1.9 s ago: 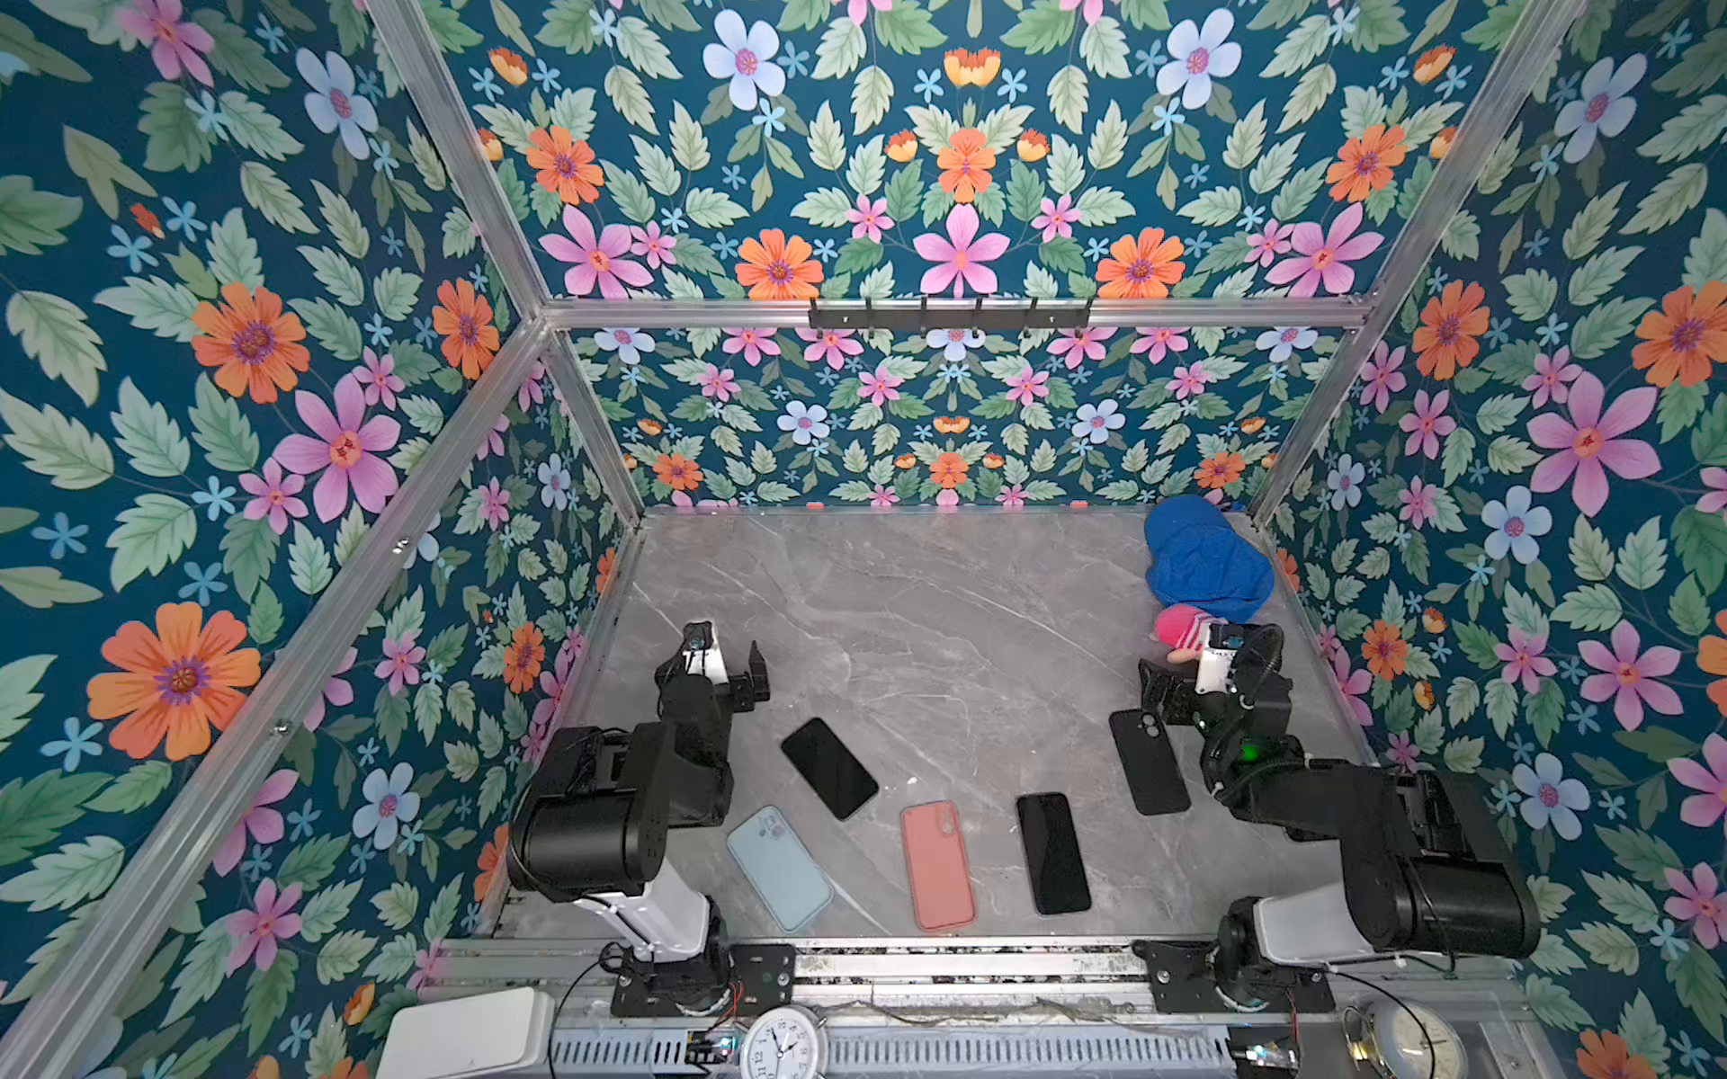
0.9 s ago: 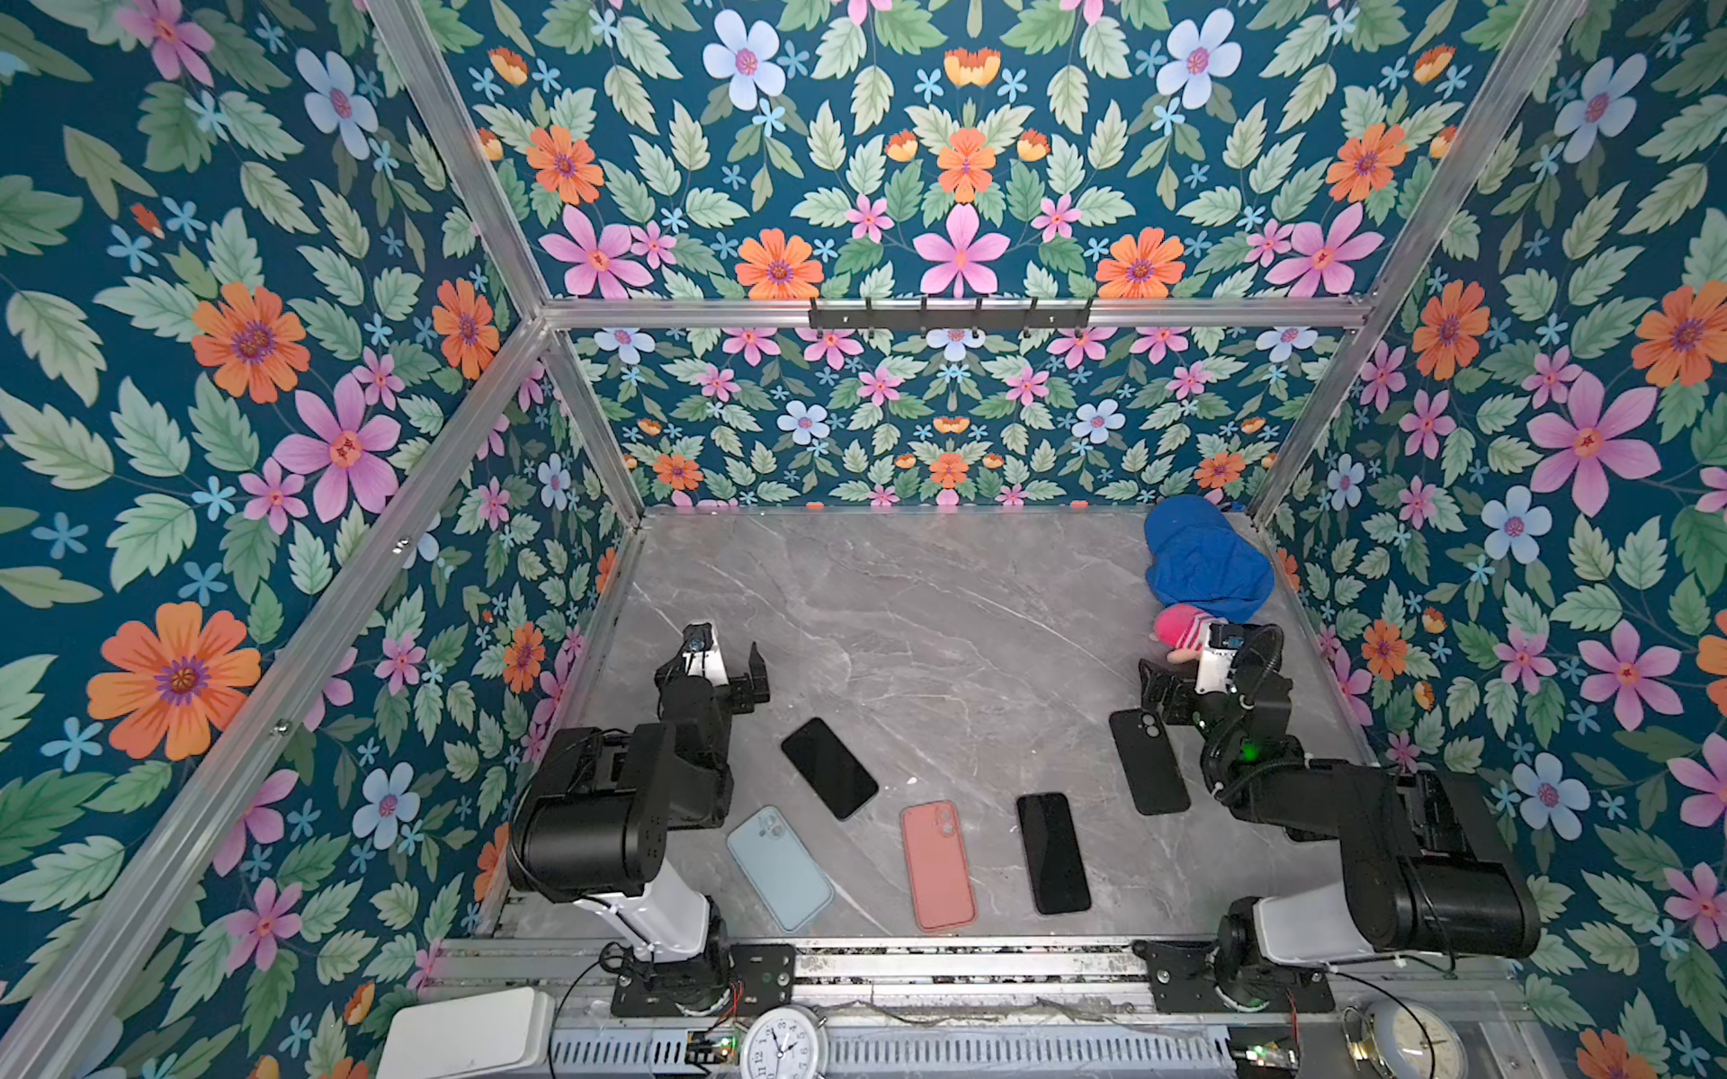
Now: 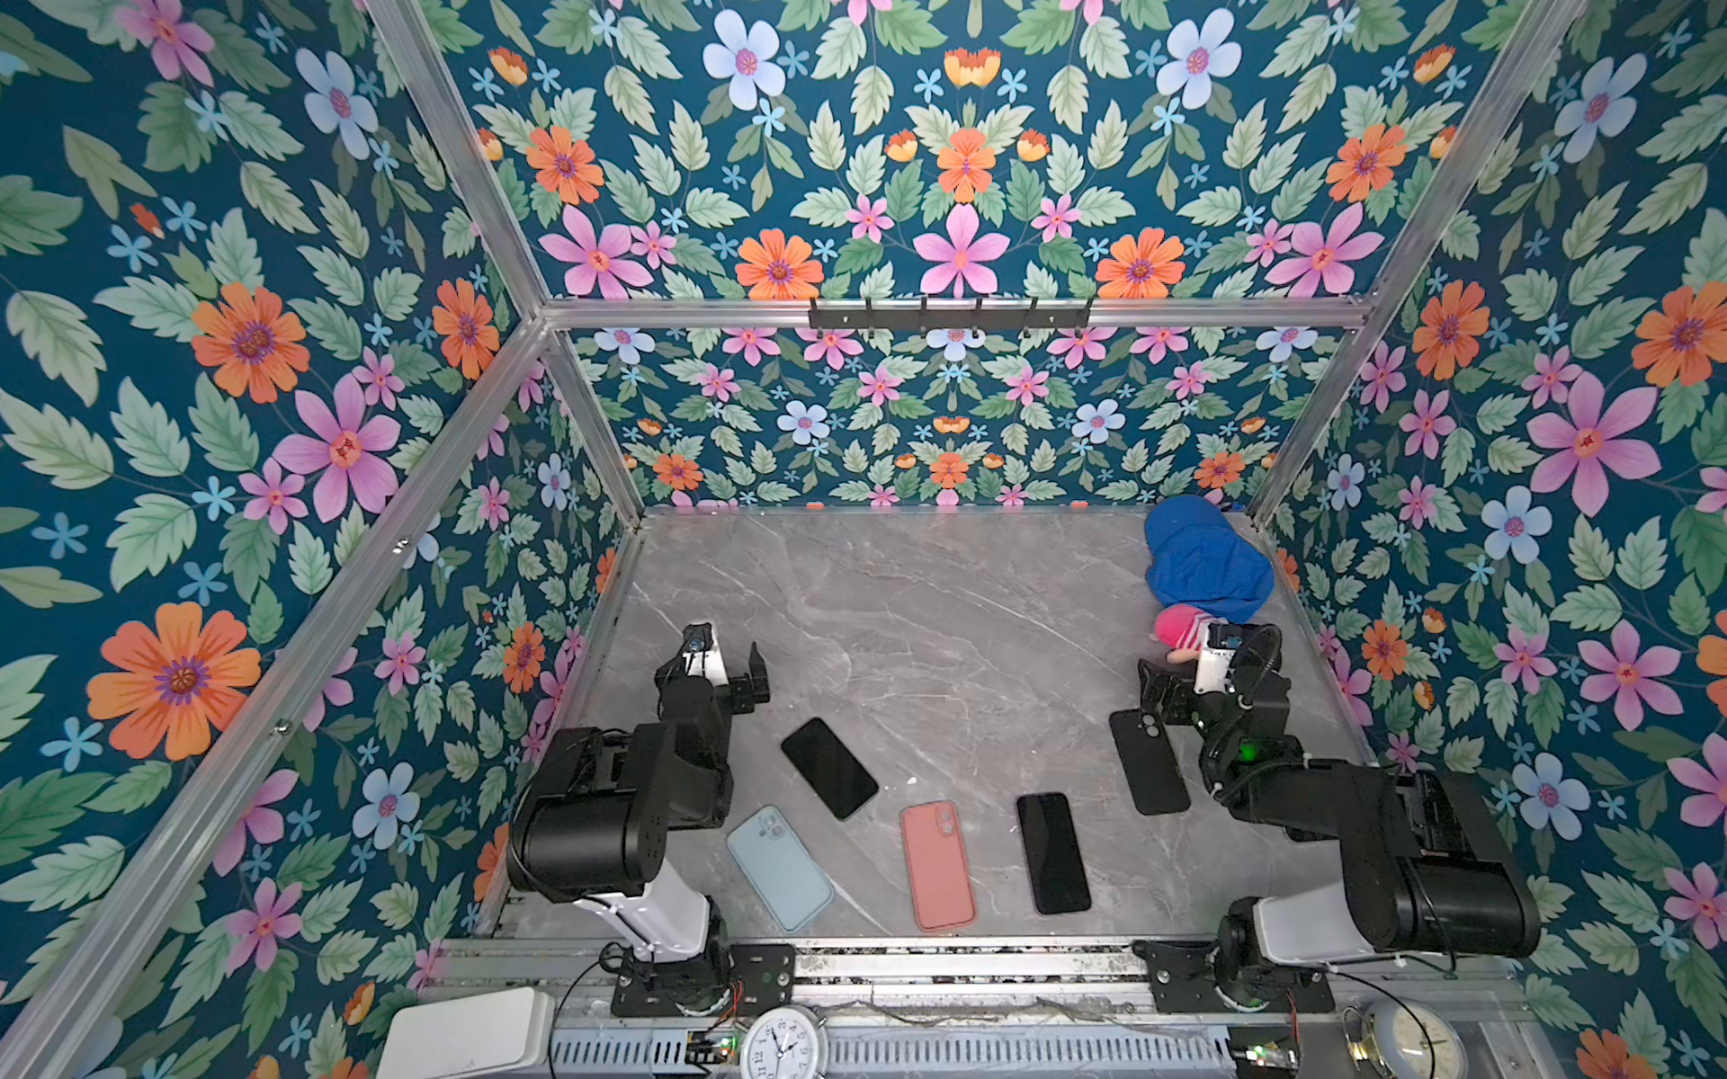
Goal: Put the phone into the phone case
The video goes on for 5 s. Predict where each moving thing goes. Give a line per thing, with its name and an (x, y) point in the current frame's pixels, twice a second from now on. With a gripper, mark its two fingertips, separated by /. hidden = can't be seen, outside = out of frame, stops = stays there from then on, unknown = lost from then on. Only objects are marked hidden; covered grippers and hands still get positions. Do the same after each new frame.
black phone case: (1149, 761) (1149, 761) (1149, 761) (1149, 761) (1149, 761) (1148, 761) (1139, 747) (1120, 714) (1085, 700) (1044, 695) (1033, 693)
robot's left gripper: (683, 653)/(749, 646) (663, 648)/(731, 635) (733, 591)/(800, 580) (890, 621)/(953, 627) (933, 642)/(990, 651) (950, 646)/(1005, 654) (958, 652)/(1012, 659) (963, 651)/(1016, 658) (954, 660)/(1007, 665) (949, 666)/(1002, 671) (963, 664)/(1015, 670)
robot's right gripper: (1140, 663)/(1200, 665) (1155, 640)/(1221, 647) (1148, 647)/(1211, 668) (1135, 732)/(1196, 764) (1156, 748)/(1194, 774) (1155, 752)/(1178, 769) (1158, 757)/(1164, 761) (1148, 733)/(1148, 734) (1078, 693)/(1079, 693) (1052, 696)/(1060, 697) (1145, 700)/(1178, 712)

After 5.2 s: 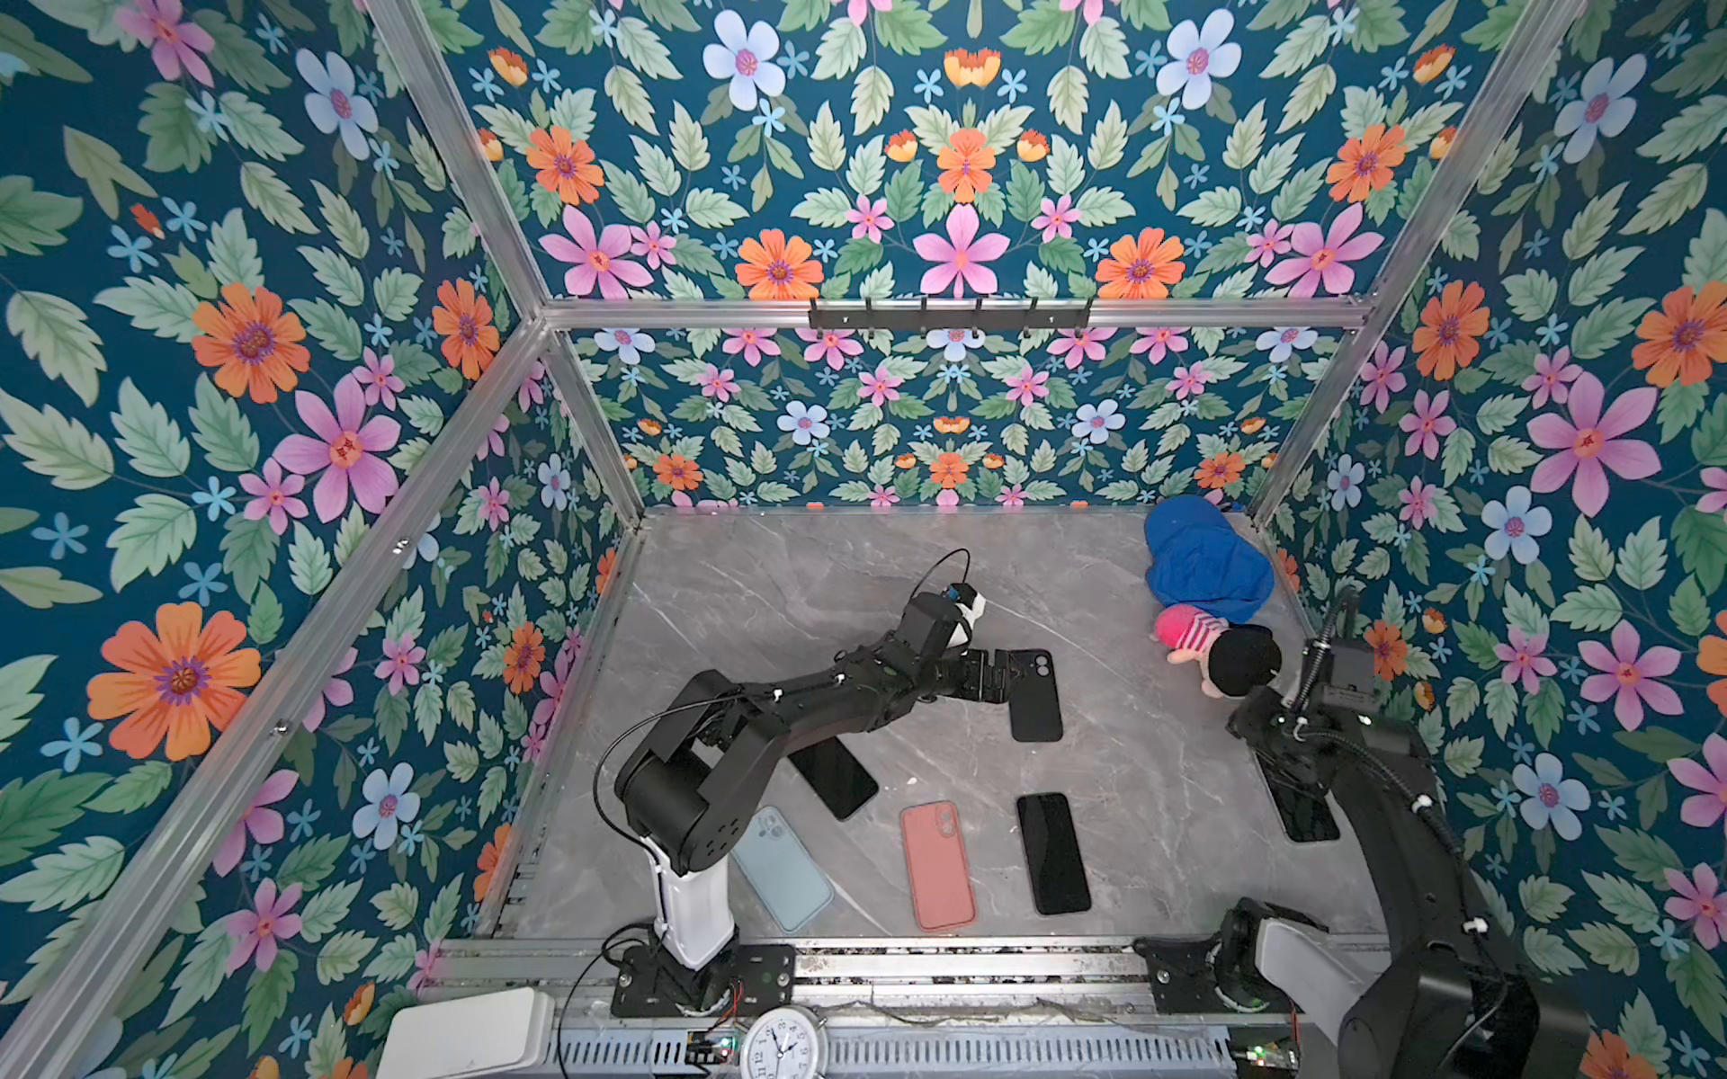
robot's left gripper: (972, 666)/(1022, 672) (986, 678)/(1035, 685) (999, 679)/(1046, 684) (1001, 682)/(1048, 688) (1004, 683)/(1051, 688) (1014, 680)/(1060, 686) (1101, 688)/(1145, 722) (1174, 706)/(1213, 735) (1194, 720)/(1231, 760) (1250, 719)/(1279, 769) (1270, 742)/(1297, 793)
robot's right gripper: (1230, 716)/(1264, 742) (1322, 722)/(1346, 759) (1332, 742)/(1349, 774) (1304, 761)/(1322, 803) (1338, 791)/(1340, 817) (1331, 777)/(1338, 812) (1327, 772)/(1338, 811) (1325, 763)/(1334, 802) (1320, 747)/(1339, 794) (1317, 737)/(1333, 776) (1327, 755)/(1343, 793)

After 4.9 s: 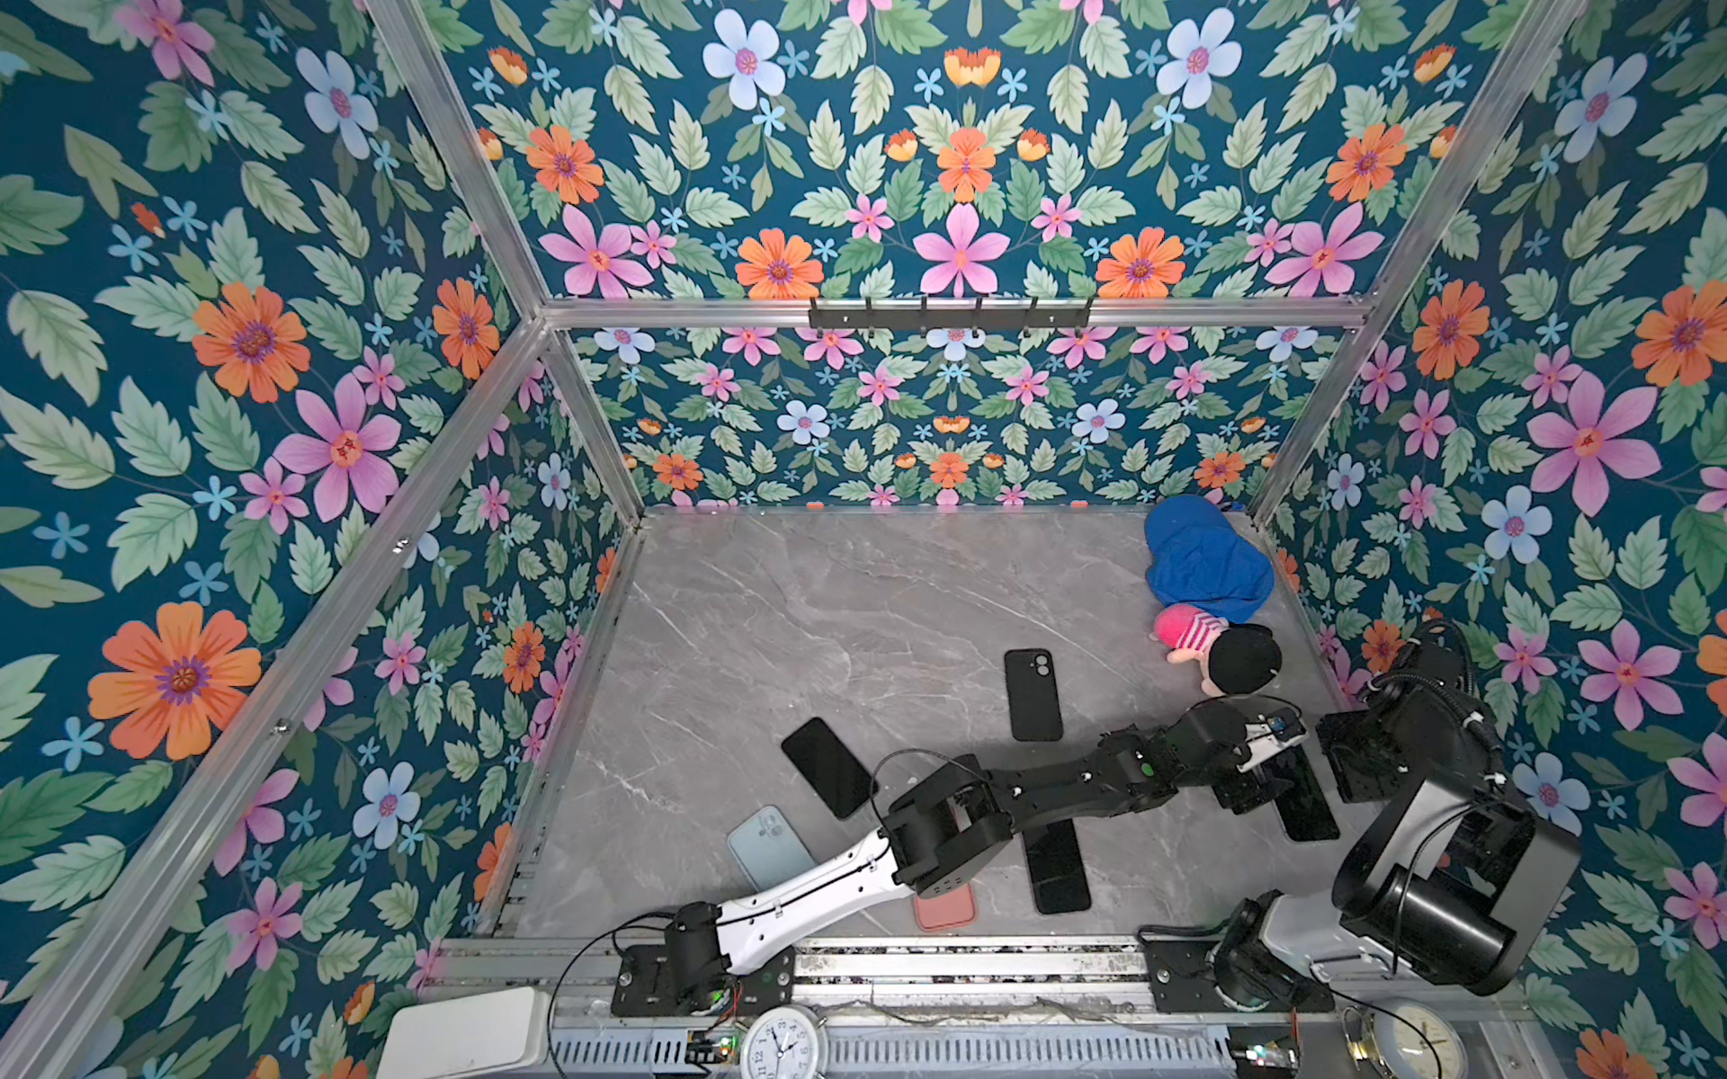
robot's left gripper: (1264, 734)/(1292, 784) (1245, 755)/(1270, 803) (1224, 752)/(1252, 800) (1201, 744)/(1232, 794) (1181, 737)/(1213, 788) (1176, 733)/(1210, 784) (1186, 735)/(1220, 785) (1218, 719)/(1251, 774) (1260, 729)/(1286, 773) (1254, 752)/(1277, 792) (1206, 728)/(1230, 761)
robot's right gripper: (1328, 754)/(1343, 793) (1311, 761)/(1326, 799) (1322, 765)/(1333, 803) (1334, 767)/(1330, 827) (1338, 809)/(1322, 864) (1353, 804)/(1349, 848) (1353, 776)/(1364, 802) (1340, 760)/(1353, 781) (1331, 745)/(1342, 769) (1314, 743)/(1323, 766) (1298, 762)/(1313, 796)

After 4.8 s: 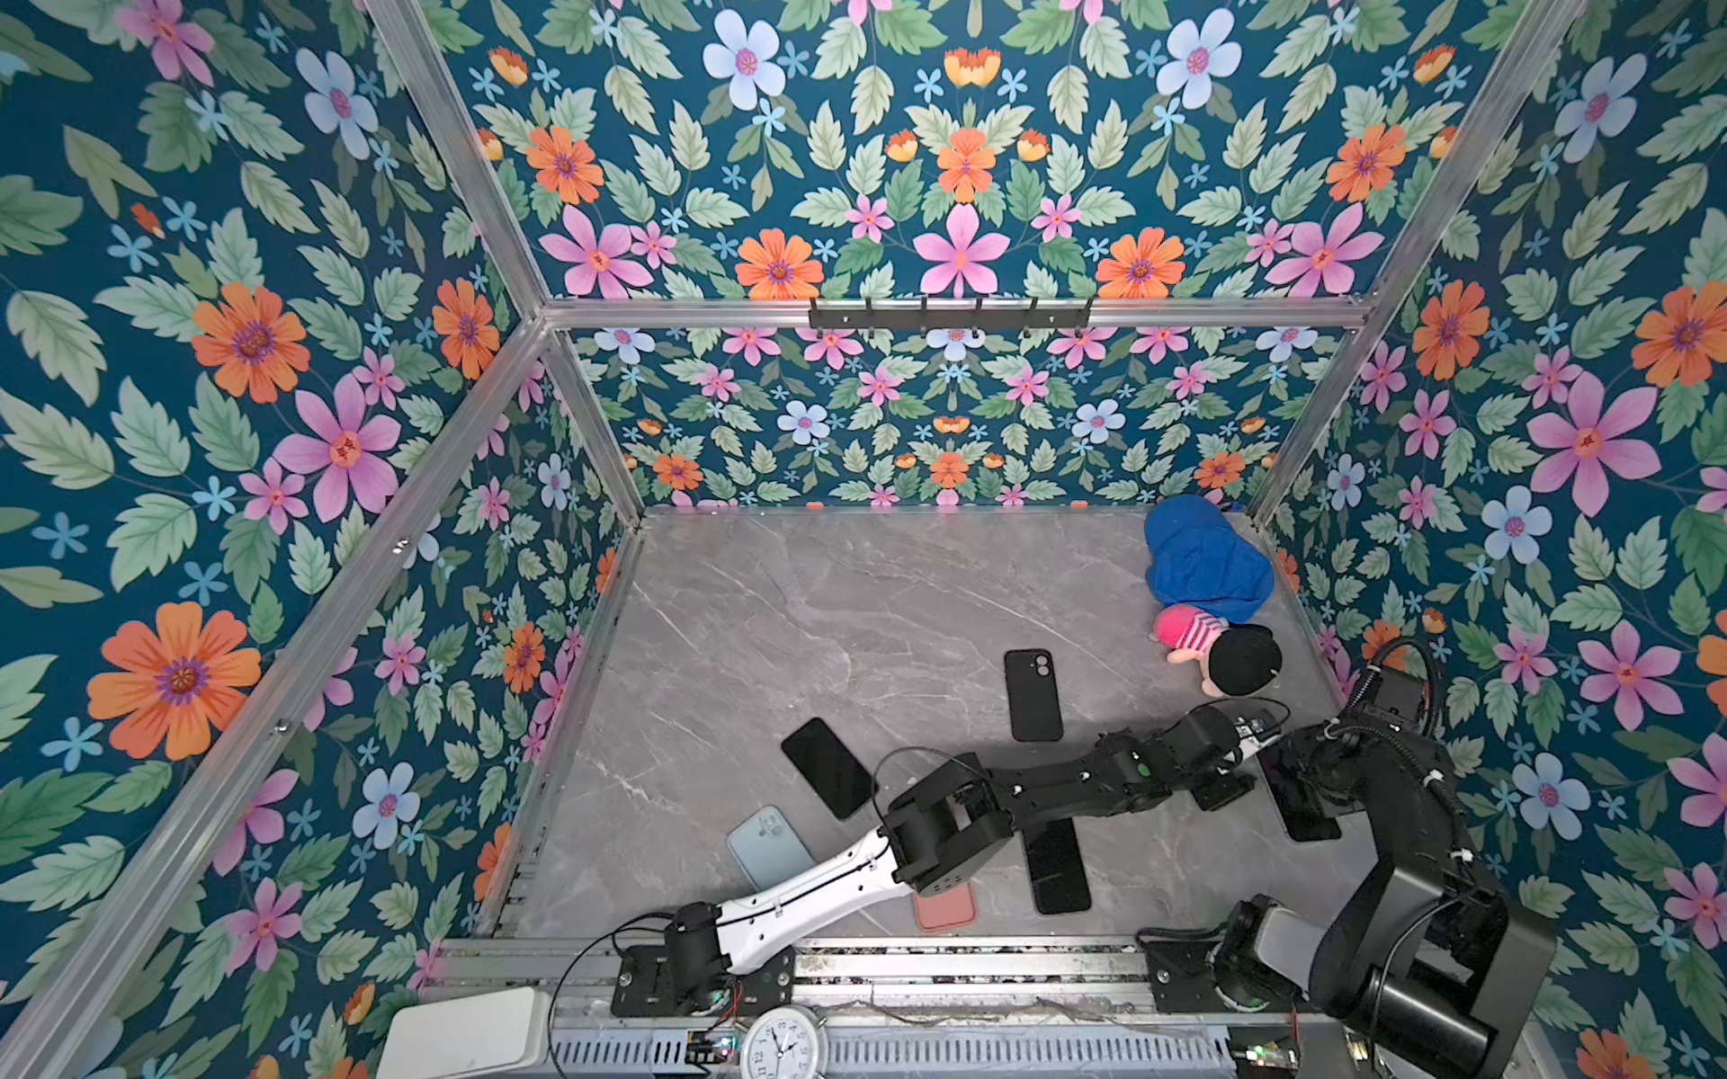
robot's left gripper: (1223, 739)/(1247, 775) (1194, 734)/(1220, 769) (1188, 737)/(1216, 775) (1188, 744)/(1215, 783) (1189, 745)/(1217, 783) (1186, 737)/(1216, 775) (1178, 732)/(1207, 766) (1149, 737)/(1183, 775) (1130, 731)/(1165, 766) stops
robot's right gripper: (1303, 758)/(1316, 789) (1318, 780)/(1331, 825) (1345, 849)/(1343, 891) (1358, 861)/(1351, 902) (1371, 854)/(1363, 887) (1376, 845)/(1376, 846) (1341, 774)/(1341, 775) (1285, 735)/(1308, 761) (1309, 734)/(1323, 767) (1312, 753)/(1320, 789) (1308, 754)/(1324, 789)

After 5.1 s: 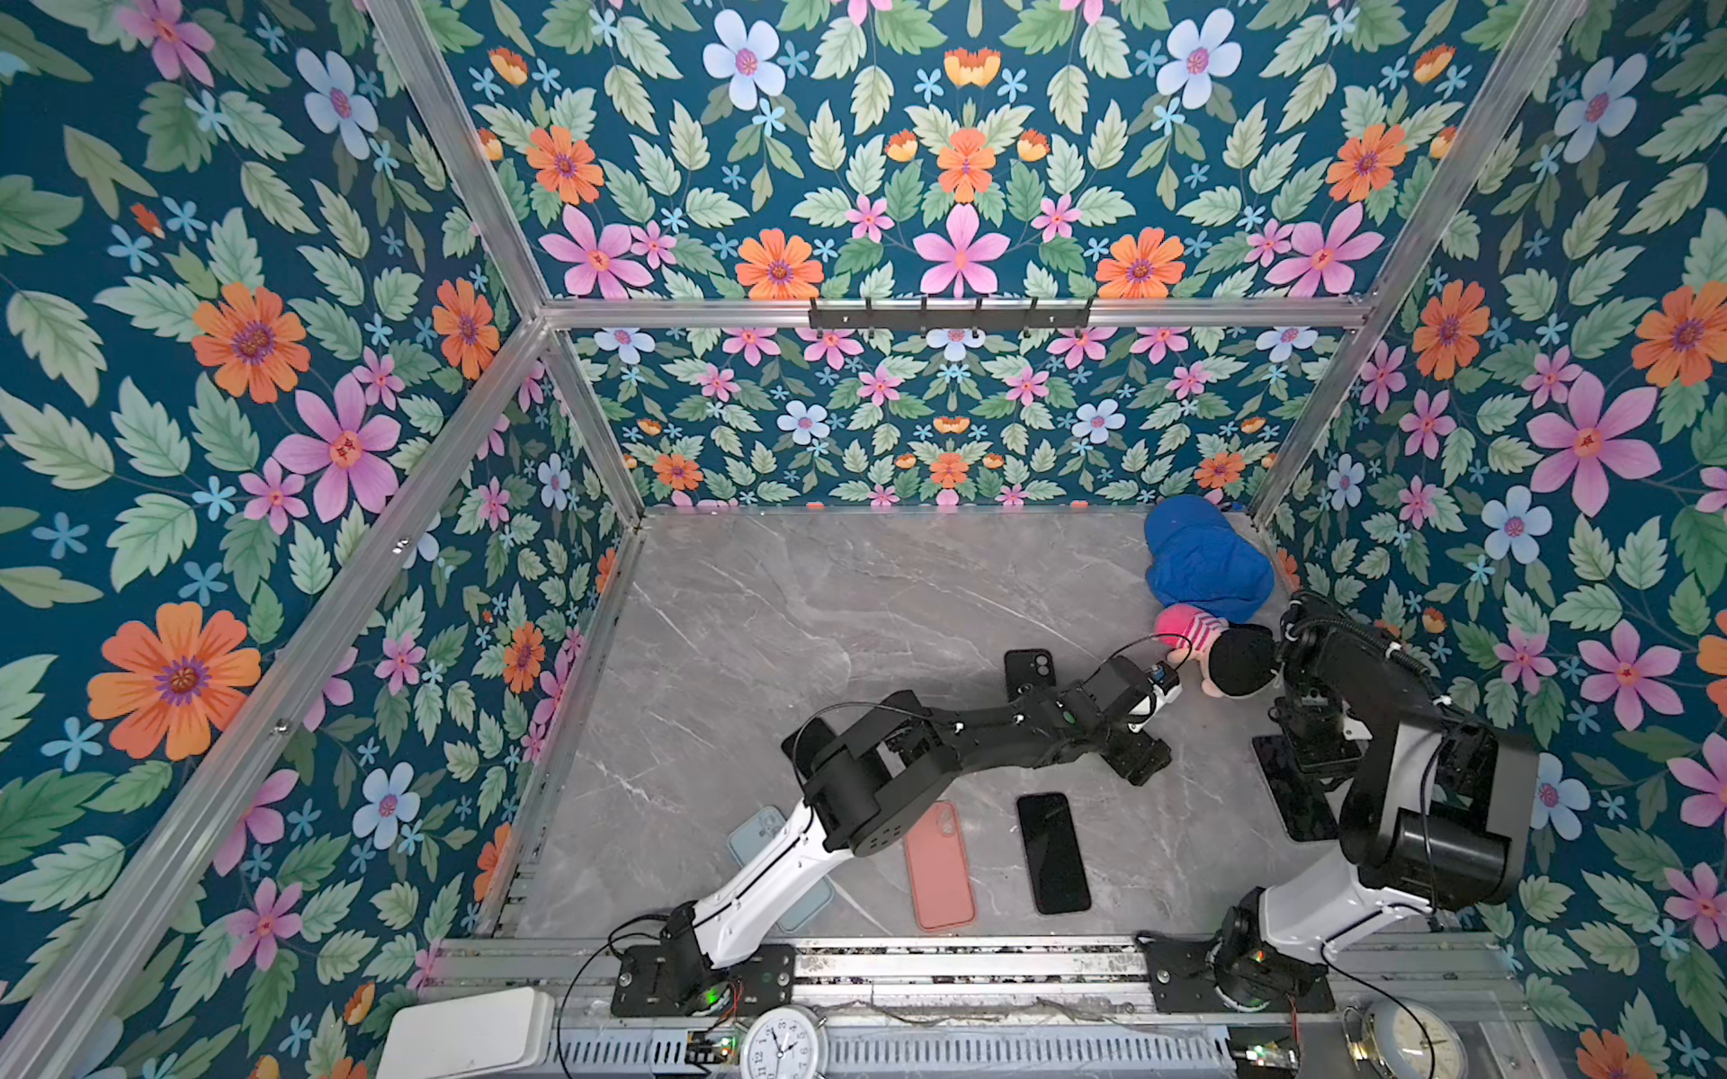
robot's left gripper: (1131, 726)/(1167, 760) (1143, 725)/(1179, 760) (1196, 725)/(1230, 771) (1206, 725)/(1241, 770) (1216, 723)/(1253, 765) (1251, 729)/(1287, 766) (1238, 739)/(1270, 766) (1209, 726)/(1243, 751) (1169, 705)/(1211, 740) (1100, 697)/(1146, 732) (1068, 701)/(1113, 734)
robot's right gripper: (1310, 754)/(1326, 790) (1325, 755)/(1340, 791) (1331, 758)/(1347, 795) (1347, 765)/(1364, 801) (1314, 771)/(1339, 809) (1306, 772)/(1329, 811) (1296, 770)/(1316, 809) (1298, 759)/(1316, 797) (1314, 760)/(1331, 801) (1267, 746)/(1306, 797) (1274, 782)/(1303, 857)

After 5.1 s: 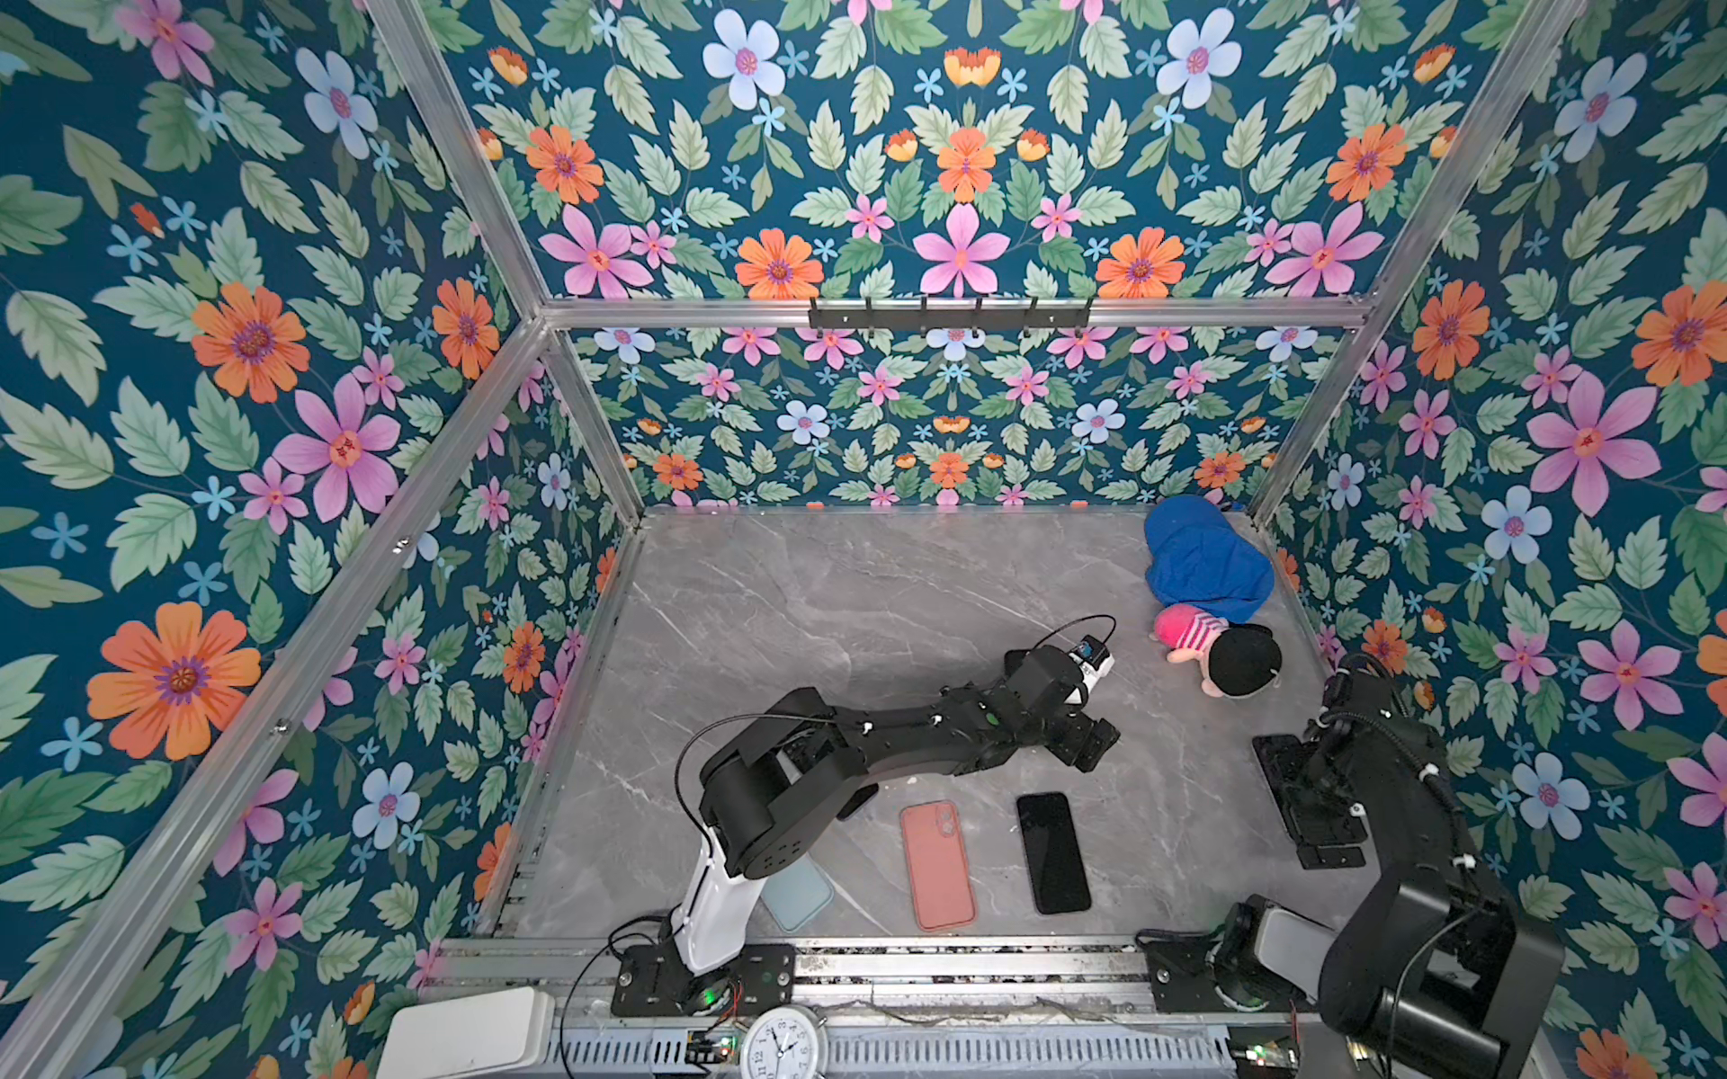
black smartphone: (1295, 788) (1295, 788) (1295, 788) (1295, 788) (1295, 788) (1294, 785) (1288, 764) (1249, 753) (1268, 745) stops
robot's right gripper: (1277, 787)/(1304, 861) (1281, 803)/(1300, 874) (1292, 791)/(1304, 856) (1292, 780)/(1306, 838) (1284, 779)/(1292, 847) (1285, 787)/(1285, 848) (1269, 769)/(1279, 822) (1229, 750)/(1249, 797) (1248, 724)/(1267, 775) (1316, 763)/(1321, 814) (1323, 780)/(1319, 828)

